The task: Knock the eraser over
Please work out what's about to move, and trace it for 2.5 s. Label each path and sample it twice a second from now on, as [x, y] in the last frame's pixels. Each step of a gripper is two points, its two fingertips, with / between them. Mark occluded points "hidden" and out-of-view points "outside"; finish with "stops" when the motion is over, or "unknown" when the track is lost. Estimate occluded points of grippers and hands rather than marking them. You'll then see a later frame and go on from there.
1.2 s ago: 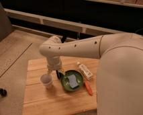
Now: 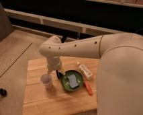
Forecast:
robot's right gripper: [50, 76]/[64, 74] [50, 76]/[64, 74] [51, 76]/[63, 74] [56, 71]/[57, 70] [60, 73]/[61, 73] [59, 73]/[60, 73]

